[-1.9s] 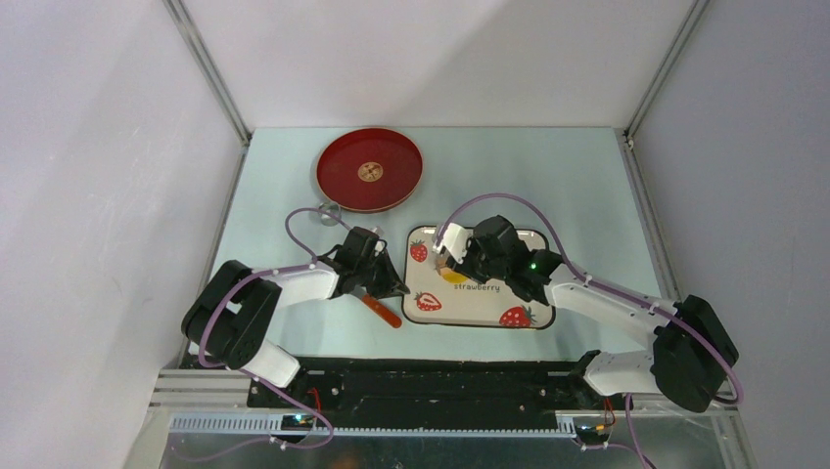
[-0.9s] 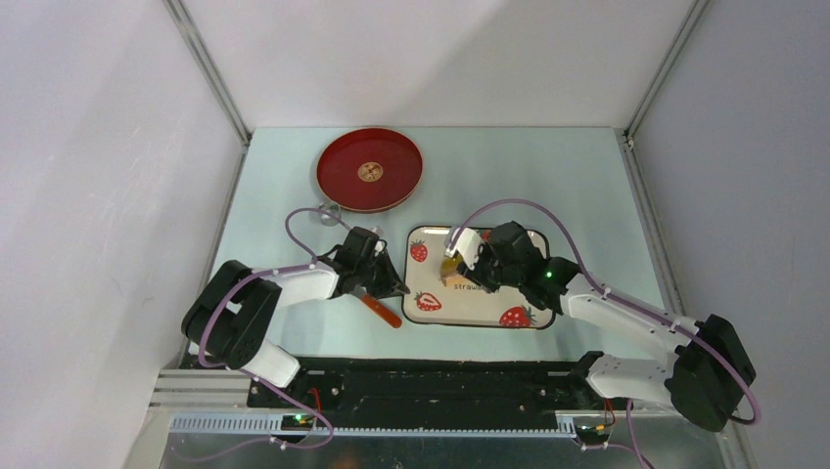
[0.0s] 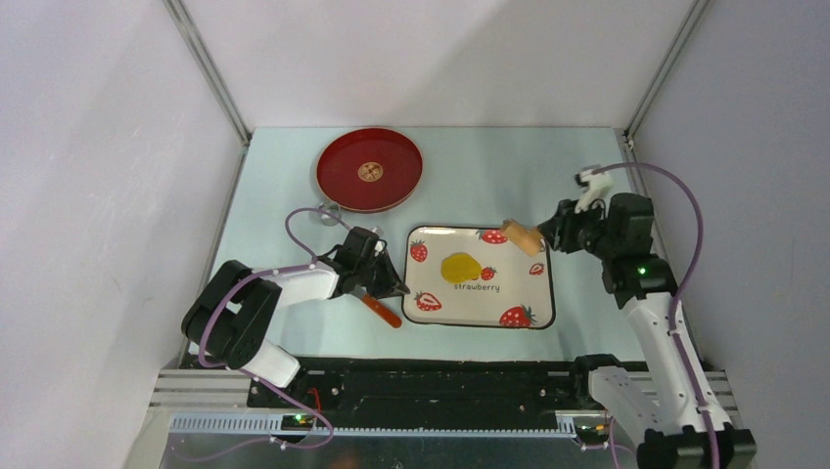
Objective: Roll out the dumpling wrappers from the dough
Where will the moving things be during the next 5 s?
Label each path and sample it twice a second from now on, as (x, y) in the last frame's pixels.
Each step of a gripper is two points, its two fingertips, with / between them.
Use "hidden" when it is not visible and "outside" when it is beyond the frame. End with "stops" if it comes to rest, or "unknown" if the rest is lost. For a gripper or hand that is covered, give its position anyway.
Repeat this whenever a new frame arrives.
wooden dough roller: (534, 237) (565, 248) (576, 242) (578, 251) (581, 258) stops
robot's left gripper: (406, 291)/(406, 291) (406, 291)/(406, 291) (399, 291)/(399, 290) (401, 288)/(401, 288) (403, 286)/(403, 286) (383, 282)/(406, 271) (357, 285)/(377, 269) (340, 300)/(361, 285) (310, 252)/(320, 241) (311, 225)/(316, 219) (316, 219)/(320, 213)
robot's right gripper: (540, 226)/(550, 223) (579, 240)/(584, 247) (592, 228)/(596, 235) (584, 233)/(591, 240) (588, 231)/(614, 255) (574, 204)/(603, 225) (494, 237)/(526, 243) (482, 251)/(515, 254) (498, 259)/(527, 269) stops

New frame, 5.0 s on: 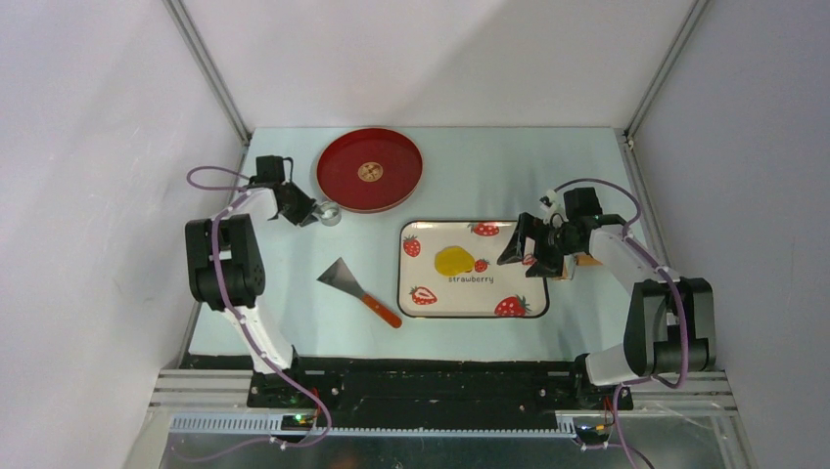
metal ring cutter: (328, 212) (332, 212) (376, 221) (424, 230) (448, 243) (454, 247) (453, 250) (452, 253) stops
robot's left gripper: (318, 218)/(322, 213) (324, 218)/(324, 218) (327, 226)/(327, 226) (409, 230)/(409, 230) (445, 248)/(445, 248) (444, 246)/(444, 246) (443, 248)/(443, 248) (443, 252)/(443, 252) stops
robot's right gripper: (500, 261)/(525, 273) (499, 263)/(524, 275) (499, 264)/(524, 276) (500, 263)/(526, 275) (498, 258)/(518, 269) (467, 237)/(478, 242) (463, 242)/(465, 243) (462, 248)/(466, 249) (461, 249)/(466, 251) (465, 255)/(465, 255) (466, 255)/(466, 255)

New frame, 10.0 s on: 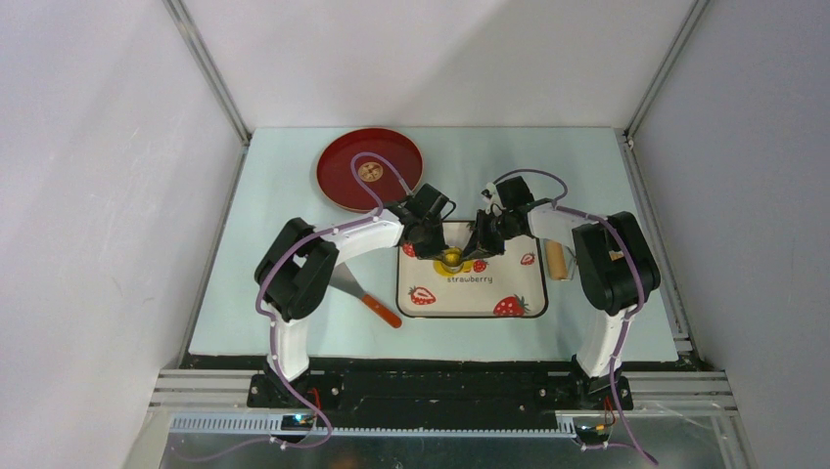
robot's right gripper: (463, 263)/(463, 263) (462, 260)/(463, 260) (457, 271)/(466, 274) (458, 271)/(476, 277) (461, 271)/(480, 278) (460, 271)/(478, 278) (460, 270)/(478, 278) (462, 269)/(478, 276) (466, 270)/(477, 274) (469, 270)/(472, 272) (470, 270)/(470, 270)

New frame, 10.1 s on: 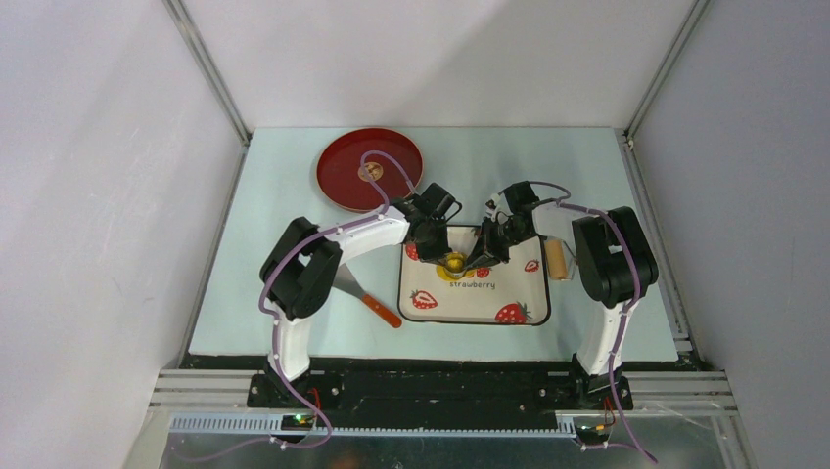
robot's left gripper: (446, 265)/(446, 265) (446, 264)/(446, 264) (444, 268)/(448, 267) (439, 257)/(455, 255) (416, 261)/(430, 254) (413, 276)/(425, 269) (377, 261)/(385, 258) (376, 248)/(390, 246) (377, 246)/(392, 244) (387, 247)/(400, 244) (400, 255)/(410, 252)
robot's right gripper: (466, 270)/(466, 270) (466, 268)/(466, 269) (464, 268)/(477, 273) (463, 256)/(485, 265) (483, 245)/(501, 257) (491, 273)/(510, 283) (511, 258)/(528, 271) (487, 254)/(506, 266) (480, 252)/(497, 264) (469, 254)/(485, 264) (468, 255)/(479, 263)

